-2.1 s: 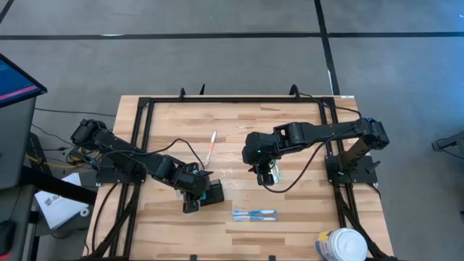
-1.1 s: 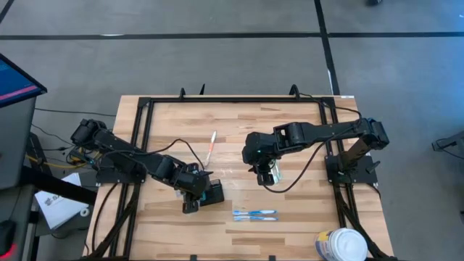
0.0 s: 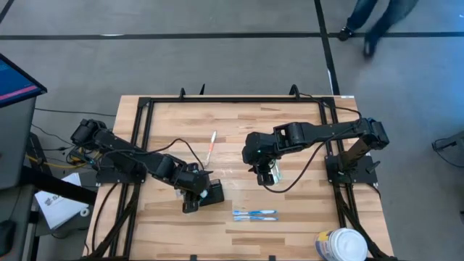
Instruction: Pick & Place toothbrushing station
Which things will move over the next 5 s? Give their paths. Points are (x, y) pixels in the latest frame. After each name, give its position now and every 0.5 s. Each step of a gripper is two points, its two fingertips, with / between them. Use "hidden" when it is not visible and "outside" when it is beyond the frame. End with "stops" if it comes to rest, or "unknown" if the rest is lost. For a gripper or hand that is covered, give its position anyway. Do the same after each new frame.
dark teal toothpaste tube with white cap: (196, 194) (207, 195) stops
robot's left gripper: (201, 190)/(201, 197) (202, 188)/(202, 196) (202, 178)/(202, 185) (195, 152)/(197, 160) (182, 148)/(185, 155) (176, 158)/(179, 163) (179, 175)/(181, 179) (182, 180)/(185, 184) (183, 181)/(186, 186) (183, 179)/(188, 186) (181, 180)/(184, 184)

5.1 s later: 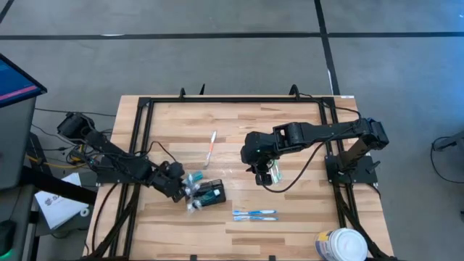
teal toothpaste tube in clear wrap: (194, 178) (194, 177) (194, 172) (201, 155) (206, 148) stops
robot's left gripper: (181, 180)/(183, 183) (182, 177)/(184, 182) (184, 174)/(186, 180) (184, 173)/(184, 174) (185, 163)/(186, 165) (185, 164)/(185, 165) (186, 164)/(186, 164) (188, 145)/(188, 145) (197, 132)/(197, 132) (208, 126)/(208, 126) (205, 143)/(205, 143)
robot's right gripper: (247, 171)/(246, 164) (245, 170)/(244, 164) (244, 170)/(243, 164) (244, 170)/(243, 164) (243, 167)/(243, 160) (236, 142)/(236, 136) (223, 128)/(222, 123) (227, 131)/(225, 127) (229, 137)/(227, 133) (233, 146)/(231, 142) (232, 142)/(230, 139)

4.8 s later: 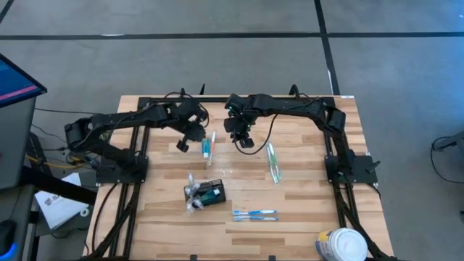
robot's left gripper: (205, 137)/(205, 137) (206, 150)/(206, 150) (206, 151)/(205, 151) (207, 154)/(203, 157) (209, 152)/(204, 154) stops

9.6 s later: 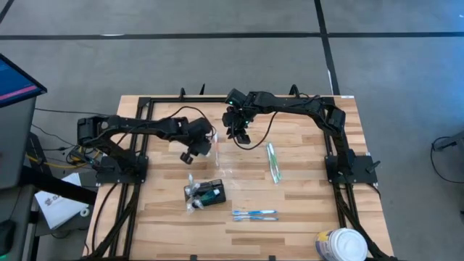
robot's left gripper: (206, 146)/(204, 151) (207, 150)/(204, 154) (206, 152)/(203, 155) (204, 154)/(201, 157) (203, 154)/(201, 157) (201, 153)/(198, 155) (201, 152)/(201, 152) (201, 142)/(200, 144) (202, 140)/(199, 146) stops

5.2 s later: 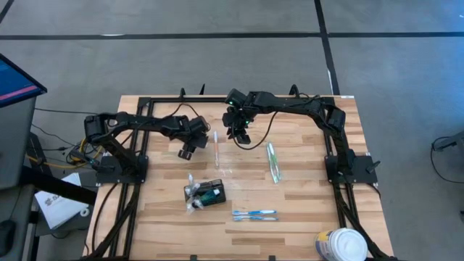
teal toothpaste tube in clear wrap: hidden hidden hidden hidden (200, 130) (199, 127) (200, 129) (203, 131) (208, 134) stops
robot's left gripper: (198, 139)/(195, 146) (197, 140)/(195, 147) (197, 140)/(196, 143) (197, 138)/(197, 141) (200, 128)/(200, 131) (199, 125)/(200, 129) (201, 129)/(201, 132) (204, 134)/(204, 138) (208, 134)/(208, 139) stops
robot's right gripper: (229, 138)/(228, 135) (229, 138)/(228, 135) (229, 138)/(228, 135) (223, 135)/(222, 131) (217, 130)/(216, 126) (214, 124)/(213, 120) (214, 130)/(213, 125) (211, 139)/(207, 128) (209, 140)/(205, 130) (208, 139)/(206, 135) (208, 139)/(207, 135)

